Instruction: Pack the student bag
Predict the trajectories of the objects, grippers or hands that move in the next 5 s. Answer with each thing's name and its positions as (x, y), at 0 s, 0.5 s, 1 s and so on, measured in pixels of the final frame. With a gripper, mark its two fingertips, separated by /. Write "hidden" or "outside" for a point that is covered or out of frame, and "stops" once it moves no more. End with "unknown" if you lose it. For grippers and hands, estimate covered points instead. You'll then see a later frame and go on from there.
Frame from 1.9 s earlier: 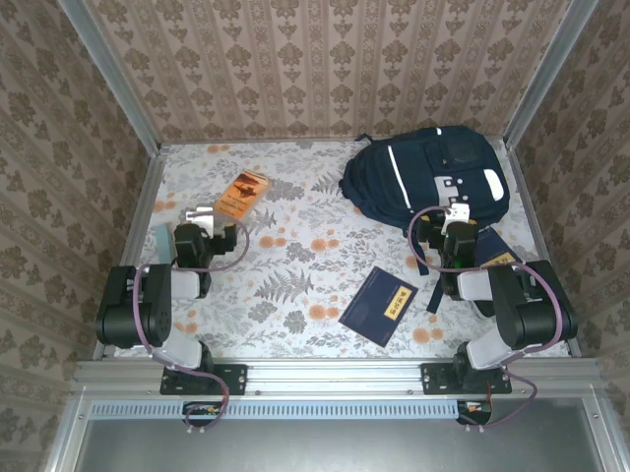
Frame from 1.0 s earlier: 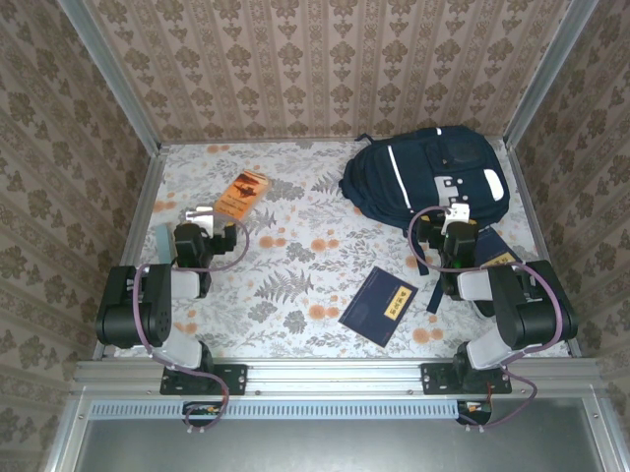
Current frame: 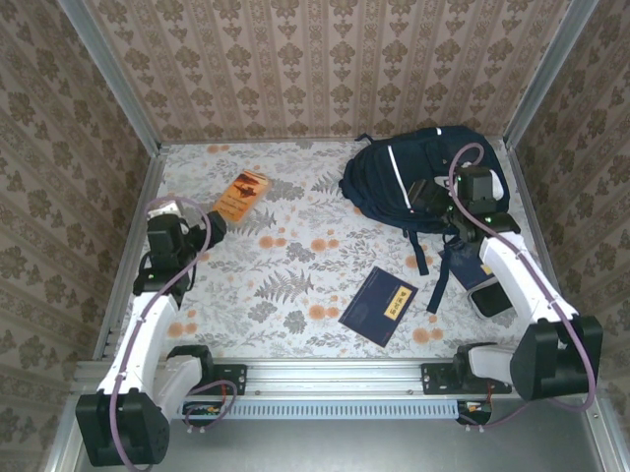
navy backpack: (426, 179) (426, 179) (419, 180) (373, 200) (344, 213) (344, 213) (322, 211) (317, 210) stops
orange paperback book: (241, 196) (241, 196) (241, 196) (241, 196) (241, 196) (241, 196) (232, 199) (227, 200) stops
robot's left gripper: (182, 232)/(213, 217) (214, 243)/(241, 227) (227, 243)/(254, 230) (225, 244)/(250, 232) (261, 228)/(274, 224) (288, 242)/(296, 240) (293, 261)/(303, 260) (316, 230)/(336, 237) (335, 241)/(348, 250) (337, 241)/(341, 244) (333, 238)/(340, 244)
robot's right gripper: (417, 191)/(447, 207) (388, 179)/(415, 193) (361, 166)/(388, 175) (301, 214)/(326, 209) (339, 215)/(363, 219) (359, 241)/(379, 249) (347, 218)/(366, 225) (394, 221)/(417, 232) (405, 249)/(426, 264) stops

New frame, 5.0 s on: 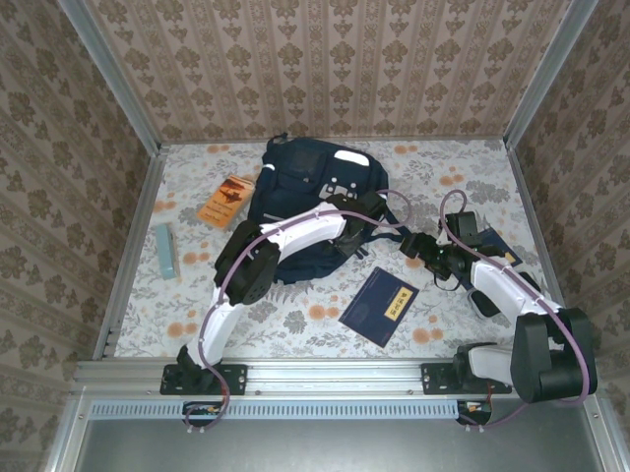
robot's left gripper: (333, 238)/(339, 244) (335, 220)/(336, 221) (335, 203)/(335, 204) (336, 204)/(336, 204) (335, 203)/(336, 204) (335, 203)/(336, 204) (339, 204)/(339, 204) (337, 206)/(338, 206) (336, 202)/(337, 203) (337, 206)/(338, 206) (301, 210)/(321, 211)
robot's right gripper: (404, 248)/(424, 263) (387, 253)/(404, 258) (367, 240)/(378, 240) (363, 238)/(373, 237) (357, 244)/(366, 243) (357, 247)/(357, 247) (338, 263)/(338, 263) (353, 246)/(365, 245) (360, 231)/(370, 242) (344, 225)/(348, 231) (342, 225)/(342, 225)

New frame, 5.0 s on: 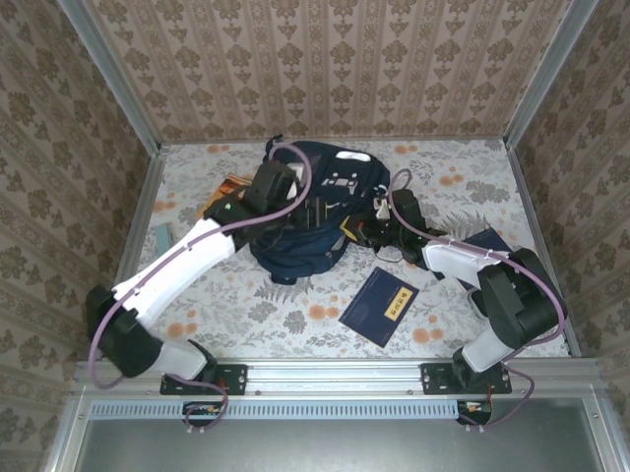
navy backpack: (315, 206) (309, 204) (306, 204) (305, 204) (305, 204) (305, 204) (314, 208) (322, 210) (330, 211) stops
robot's left gripper: (302, 209)/(322, 210) (314, 257)/(330, 257) (311, 257)/(321, 255) (314, 255)/(316, 255) (308, 255)/(320, 254) (308, 256)/(308, 256) (288, 259)/(288, 259) (294, 260)/(294, 260) (310, 264)/(310, 264) (312, 265)/(312, 265) (304, 261)/(304, 261)
robot's right gripper: (342, 225)/(342, 226) (333, 220)/(333, 220) (329, 221)/(329, 221) (329, 221)/(329, 222) (328, 222)/(328, 222) (328, 225)/(328, 226) (347, 227)/(348, 227) (358, 221)/(371, 232) (345, 241)/(357, 252) (347, 253)/(355, 261) (356, 248)/(357, 248)

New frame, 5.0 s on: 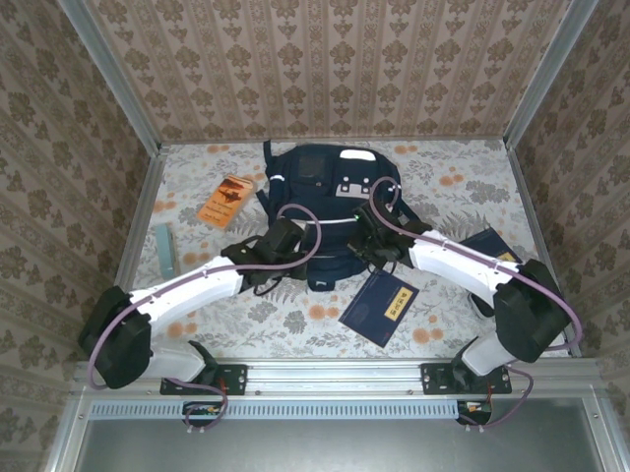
robot's left gripper: (303, 261)/(303, 261) (286, 245)/(286, 245) (290, 244)/(297, 245) (294, 246)/(309, 248) (249, 253)/(274, 247) (232, 267)/(262, 256) (236, 271)/(265, 260) (258, 264)/(277, 254) (290, 262)/(303, 260) (301, 267)/(312, 271) (306, 263)/(308, 264)
robot's right gripper: (356, 247)/(357, 248) (377, 234)/(378, 234) (380, 230)/(380, 230) (371, 220)/(382, 225) (327, 229)/(348, 219) (304, 241)/(317, 228) (308, 241)/(318, 230) (313, 226)/(314, 225) (308, 227)/(309, 226) (309, 224)/(310, 223) (310, 222)/(310, 221)

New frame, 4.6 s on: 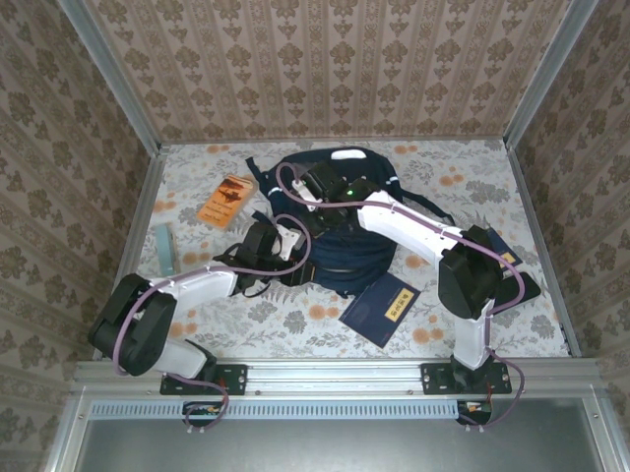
navy backpack: (335, 215) (334, 218) (333, 221) (333, 222) (334, 222) (334, 222) (331, 212) (327, 201) stops
dark blue book with yellow label: (379, 307) (379, 307) (379, 307) (379, 307) (379, 307) (379, 307) (386, 299) (394, 292) stops
robot's left gripper: (302, 267)/(312, 271) (304, 263)/(304, 263) (282, 256)/(282, 256) (260, 243)/(276, 242) (279, 250)/(301, 252) (326, 256)/(338, 256) (311, 239)/(322, 237) (296, 219)/(309, 216) (311, 241)/(331, 240) (332, 263)/(352, 264) (337, 268)/(356, 269)
robot's right gripper: (309, 223)/(310, 223) (310, 221)/(311, 220) (316, 224)/(316, 224) (307, 230)/(326, 220) (371, 244)/(397, 247) (370, 295)/(386, 299) (378, 293)/(393, 297) (392, 282)/(409, 286) (404, 278)/(427, 288) (403, 289)/(425, 300) (402, 290)/(422, 299)

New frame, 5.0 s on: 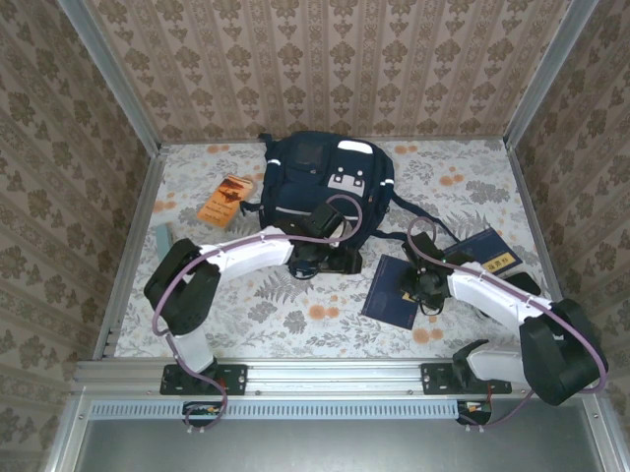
dark blue book with yellow label: (394, 292) (392, 292) (390, 291) (392, 290) (394, 289) (391, 289) (389, 288) (384, 281) (372, 255) (359, 237) (342, 224)
robot's left gripper: (337, 269)/(356, 269) (358, 288)/(372, 288) (362, 292)/(376, 291) (366, 288)/(377, 286) (373, 284)/(385, 279) (364, 289)/(375, 283) (363, 290)/(372, 285) (359, 289)/(370, 284) (342, 257)/(361, 248) (333, 246)/(347, 231) (336, 224)/(337, 222)
robot's right gripper: (402, 290)/(422, 299) (408, 295)/(423, 301) (401, 295)/(414, 300) (401, 294)/(413, 300) (401, 294)/(413, 300) (401, 294)/(412, 300) (403, 295)/(412, 299) (404, 278)/(404, 278) (392, 251)/(393, 251) (370, 226)/(371, 226) (369, 216)/(371, 217)

